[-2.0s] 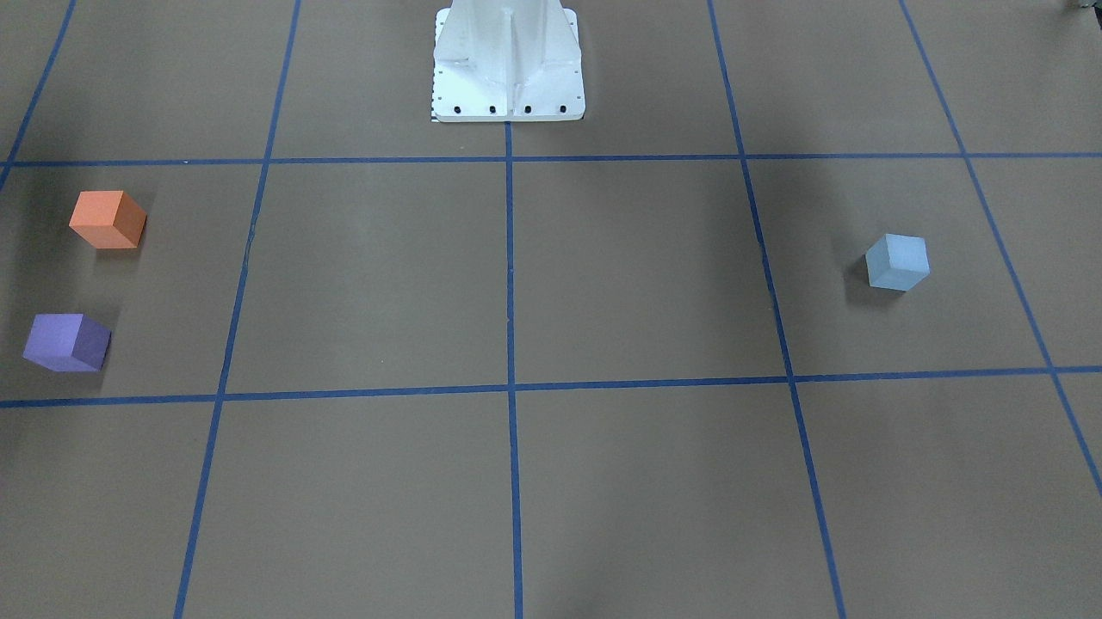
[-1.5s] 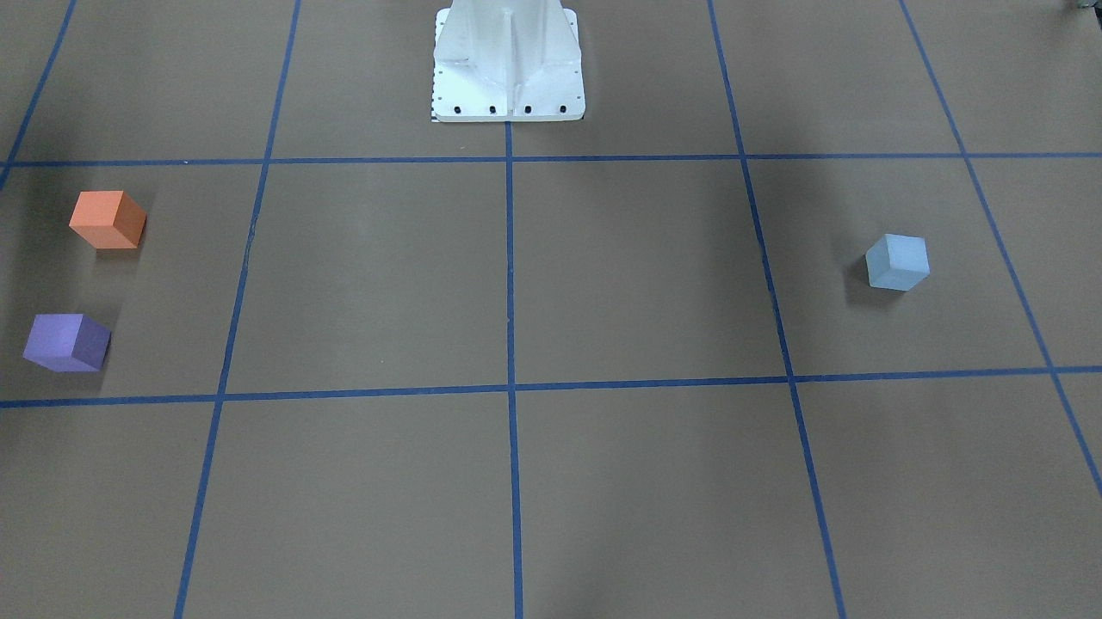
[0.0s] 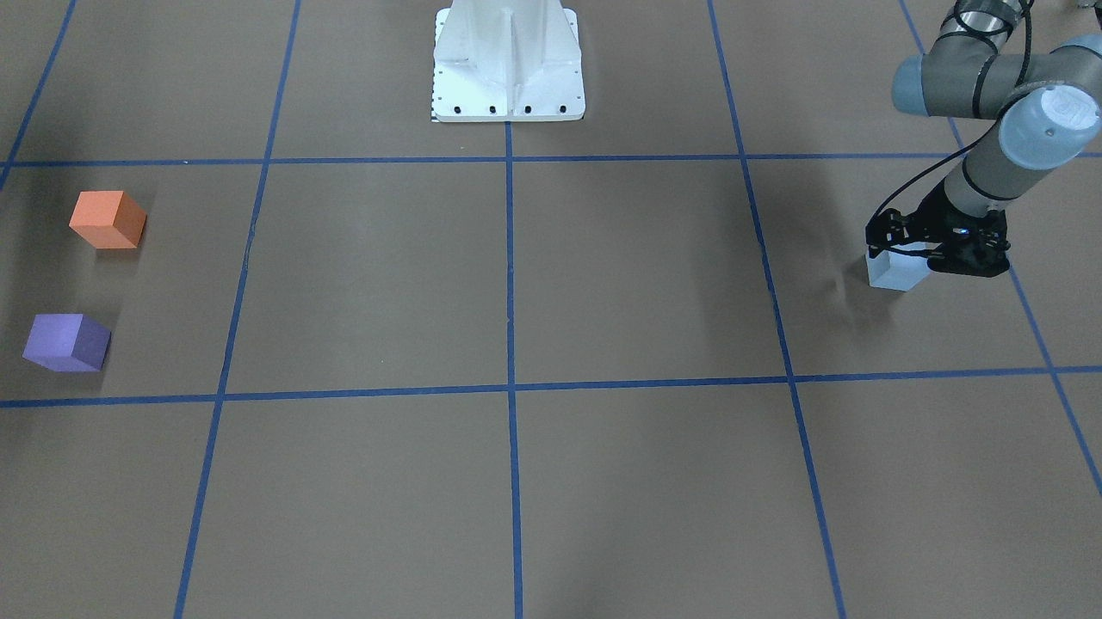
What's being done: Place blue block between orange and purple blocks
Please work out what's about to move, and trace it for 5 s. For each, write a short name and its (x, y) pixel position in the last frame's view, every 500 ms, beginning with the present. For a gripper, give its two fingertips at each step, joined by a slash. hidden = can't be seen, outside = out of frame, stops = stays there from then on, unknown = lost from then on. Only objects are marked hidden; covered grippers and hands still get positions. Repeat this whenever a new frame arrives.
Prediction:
light blue block: (897, 261) (853, 266) (808, 271) (716, 276) (585, 280) (454, 284) (395, 285) stops
robot's left gripper: (929, 260)/(872, 253) (919, 275)/(864, 269) (864, 279)/(831, 276) (672, 276)/(639, 274) (466, 294)/(429, 294) (419, 289)/(373, 290) (410, 286)/(346, 287) (497, 306)/(428, 314) (683, 272)/(621, 273) (722, 265)/(662, 266) (724, 269)/(664, 270)
robot's right gripper: outside outside outside outside outside outside outside (58, 259)/(1, 282) (292, 284)/(237, 290) (417, 301)/(360, 303) (424, 304)/(368, 308)

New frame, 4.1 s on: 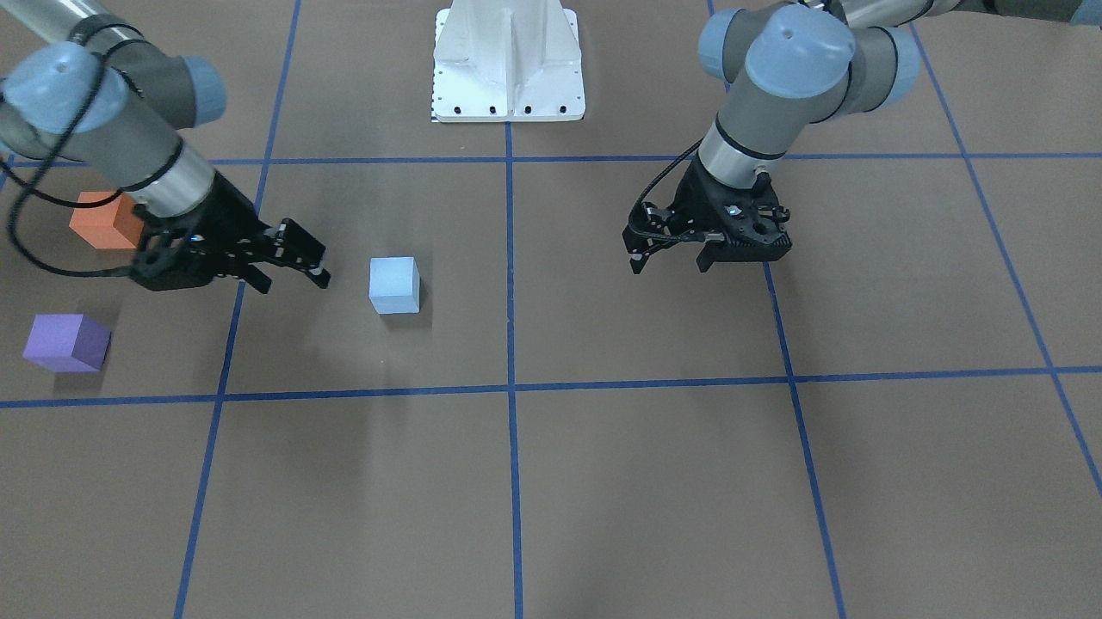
light blue block: (394, 285) (394, 285) (394, 285) (385, 286) (350, 290) (315, 294) (219, 284) (76, 263) (60, 273) (72, 279) (79, 280)
robot's left gripper: (699, 268)/(638, 268) (723, 266)/(663, 267) (724, 269)/(665, 271) (725, 270)/(666, 272) (725, 269)/(666, 271) (725, 269)/(665, 271) (722, 266)/(662, 268) stops
robot's right gripper: (329, 287)/(274, 291) (420, 303)/(363, 305) (424, 303)/(369, 307) (434, 292)/(379, 301) (428, 295)/(389, 302) (391, 304)/(354, 311) (228, 302)/(188, 306) (94, 275)/(54, 276) (81, 287)/(42, 287) (92, 295)/(54, 295) (115, 293)/(78, 293)

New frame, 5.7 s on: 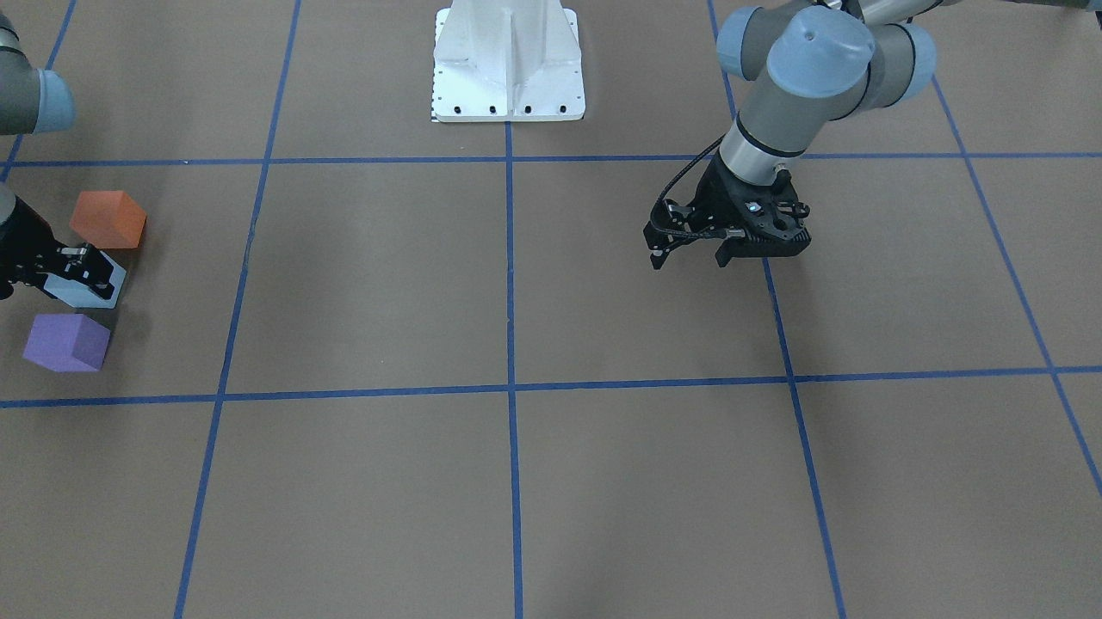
robot's left gripper: (717, 264)/(657, 265) (715, 263)/(655, 264) (735, 243)/(675, 243) (860, 226)/(797, 220) (1067, 236)/(998, 220) outside/(1091, 230) outside/(1095, 232) outside/(1098, 204) outside/(1095, 197) stops
robot's right gripper: (109, 296)/(68, 296) (115, 291)/(54, 292) (42, 275)/outside outside outside outside outside outside outside outside outside

